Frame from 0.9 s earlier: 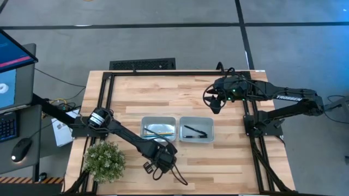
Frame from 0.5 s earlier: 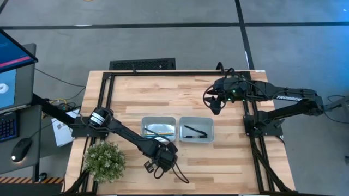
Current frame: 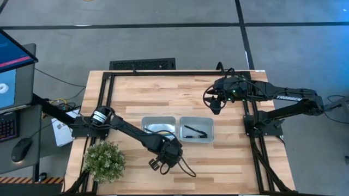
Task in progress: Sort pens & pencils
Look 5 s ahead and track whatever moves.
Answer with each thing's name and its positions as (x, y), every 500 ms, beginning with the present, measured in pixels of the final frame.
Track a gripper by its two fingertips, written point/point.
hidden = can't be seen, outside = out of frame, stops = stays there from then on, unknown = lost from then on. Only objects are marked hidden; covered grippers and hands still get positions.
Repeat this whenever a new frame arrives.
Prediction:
black pen: hidden hidden hidden (191, 90) (191, 83) (193, 93) (196, 117) (197, 130) stops
robot's left gripper: (170, 159)/(169, 160) (180, 151)/(178, 153) (198, 133)/(197, 135) (197, 94)/(196, 97) (195, 78)/(194, 81) (198, 91)/(197, 93) (203, 116)/(202, 118) (202, 129)/(201, 131) (201, 128)/(200, 130) (200, 123)/(197, 129) (173, 68)/(172, 76)
robot's right gripper: (203, 99)/(206, 93) (203, 99)/(207, 93) (203, 101)/(206, 95) (200, 98)/(202, 91) (196, 96)/(198, 89) (197, 98)/(199, 90) (213, 83)/(217, 77) (213, 82)/(218, 77) (214, 84)/(218, 78) (214, 84)/(218, 78) (218, 80)/(223, 74)

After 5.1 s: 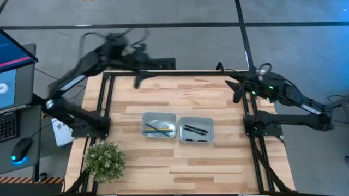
robot's left gripper: (162, 66)/(161, 74) (130, 79)/(132, 86) (126, 89)/(129, 95) (129, 92)/(131, 97) stops
robot's right gripper: (223, 81)/(227, 75) (238, 87)/(241, 81) (227, 91)/(230, 86) (221, 94)/(225, 89) stops

